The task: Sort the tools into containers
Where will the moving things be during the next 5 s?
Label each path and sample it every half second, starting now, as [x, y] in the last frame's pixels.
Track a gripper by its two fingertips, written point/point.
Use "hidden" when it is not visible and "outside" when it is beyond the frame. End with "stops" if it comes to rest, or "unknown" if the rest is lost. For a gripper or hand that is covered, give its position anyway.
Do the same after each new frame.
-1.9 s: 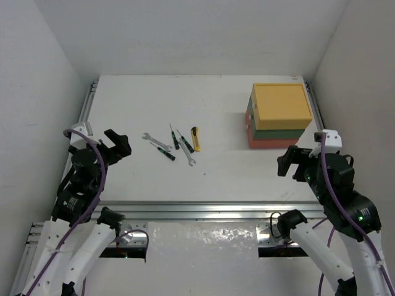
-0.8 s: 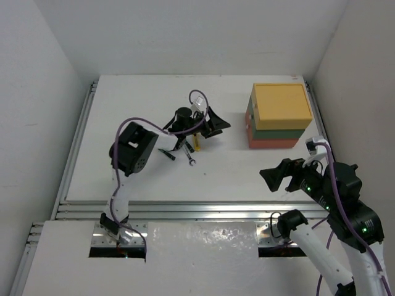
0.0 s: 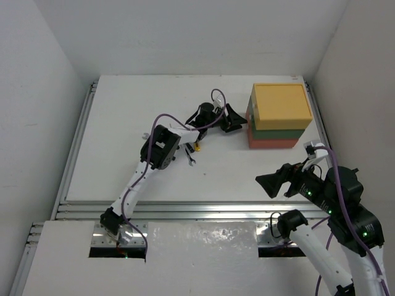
red drawer: [270, 128] [270, 128] [270, 128] [263, 128] [257, 128] stops
robot's left gripper: [243, 126]/[247, 122] [247, 128]/[250, 126] [248, 128]/[249, 127] [238, 127]/[239, 126] [222, 129]/[223, 127] [188, 98]/[204, 88] [117, 134]/[138, 124] [119, 145]/[142, 139] stops
robot's right gripper: [257, 176]/[275, 171] [257, 177]/[275, 171] [257, 177]/[275, 171] [256, 177]/[274, 171] [253, 177]/[270, 171] [232, 166]/[250, 166] [198, 148]/[207, 146] [183, 156]/[190, 153] [182, 153]/[187, 150] [183, 152]/[185, 151] [190, 160]/[190, 160]

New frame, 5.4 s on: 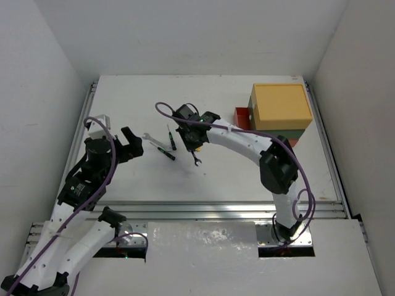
small silver wrench: [191, 151] [239, 112] [245, 117] [243, 125] hidden hidden hidden hidden hidden hidden hidden
large silver wrench: [157, 142] [157, 142] [157, 142] [157, 142] [157, 142] [157, 142] [157, 142] [156, 141] [158, 136] [163, 134] [165, 134]
green and black screwdriver: [164, 152] [164, 152] [164, 152] [164, 152] [164, 152] [164, 152] [164, 152] [164, 152] [161, 154] [157, 157] [152, 160]
robot's left gripper: [118, 144]/[141, 139] [118, 144]/[141, 139] [118, 145]/[141, 139] [119, 145]/[142, 139] [130, 142]/[150, 130] [149, 140]/[161, 129] [149, 143]/[158, 133] [146, 141]/[152, 135] [151, 133]/[152, 132] [160, 128]/[160, 128] [157, 128]/[164, 124]
robot's right gripper: [191, 148]/[191, 148] [240, 108]/[240, 108] [248, 115]/[248, 115] [243, 116]/[250, 114] [221, 121]/[236, 116] [223, 153]/[239, 147] [223, 160]/[239, 153] [221, 160]/[236, 154] [220, 161]/[235, 155] [217, 162]/[232, 155] [211, 165]/[225, 158]

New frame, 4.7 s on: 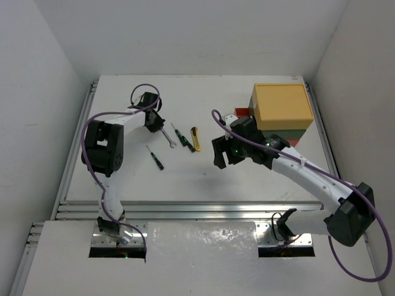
large silver wrench: [165, 134] [165, 134] [165, 134] [165, 135] [166, 136] [171, 141] [181, 144] [186, 144] [234, 129] [246, 125] [245, 125]
robot's left gripper: [160, 128]/[160, 128] [159, 130]/[169, 123] [159, 137]/[166, 132] [162, 134]/[165, 132] [164, 135]/[165, 135] [168, 138]/[169, 138] [180, 140]/[181, 139] [184, 140]/[186, 140] [148, 124]/[169, 116] [138, 149]/[161, 147] [140, 147]/[163, 145]
robot's right gripper: [215, 163]/[229, 156] [211, 165]/[225, 158] [211, 165]/[225, 158] [207, 168]/[220, 161] [206, 170]/[219, 162] [201, 168]/[212, 160] [185, 156]/[197, 152] [184, 152]/[184, 152] [228, 134]/[228, 134] [248, 129]/[248, 129] [242, 124]/[251, 123]

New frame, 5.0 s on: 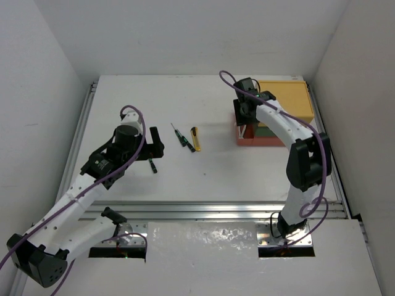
red drawer: [258, 125] [258, 125] [259, 125] [265, 125] [271, 126] stops
robot's right gripper: [242, 124]/[250, 122] [232, 130]/[232, 130] [233, 119]/[233, 119] [243, 120]/[243, 120] [247, 122]/[247, 122] [250, 121]/[250, 121] [236, 109]/[240, 106] [246, 115]/[250, 110] [247, 114]/[250, 108] [249, 116]/[252, 110] [252, 117]/[254, 112]

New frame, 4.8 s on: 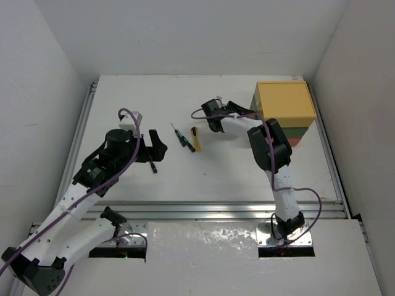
yellow utility knife: [196, 139] [196, 139] [196, 139] [196, 139] [196, 139] hidden [196, 139] [196, 139] [196, 139] [196, 139] [209, 146]
green drawer: [278, 115] [278, 115] [277, 115] [267, 113] [262, 113] [262, 113] hidden hidden [262, 113] stops
robot's left gripper: [145, 145]/[166, 146] [145, 146]/[166, 147] [145, 146]/[166, 147] [145, 146]/[166, 147] [145, 146]/[166, 147] [145, 146]/[166, 146] [137, 145]/[159, 144] [128, 145]/[150, 140] [126, 146]/[148, 140] [128, 146]/[151, 141] [129, 146]/[152, 142]
robot's right gripper: [251, 117]/[254, 112] [252, 116]/[254, 112] [253, 114]/[253, 113] [241, 111]/[241, 109] [232, 108]/[231, 104] [221, 109]/[220, 95] [217, 67]/[246, 58] [202, 88]/[222, 73] [199, 142]/[216, 135] [191, 138]/[203, 133] [204, 142]/[206, 140]

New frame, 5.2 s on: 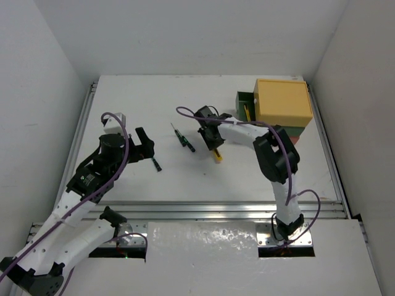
yellow utility knife: [214, 150] [217, 134] [234, 119] [243, 106] [245, 109] [243, 112] [244, 112] [245, 112] hidden hidden hidden
green drawer: [262, 113] [262, 113] [262, 113] [262, 113] [262, 113] [262, 113] [262, 113] [264, 113] [272, 114] [277, 114] [277, 114]
robot's left gripper: [130, 146]/[152, 142] [130, 146]/[153, 142] [121, 145]/[144, 139] stops
robot's right gripper: [212, 148]/[214, 147] [213, 132]/[216, 130] [233, 114]/[236, 113] [242, 95]/[246, 94] [241, 92]/[245, 91] [239, 98]/[255, 94] [227, 99]/[227, 99] [237, 109]/[237, 109] [250, 115]/[250, 115] [242, 111]/[245, 109] [247, 101]/[255, 94]

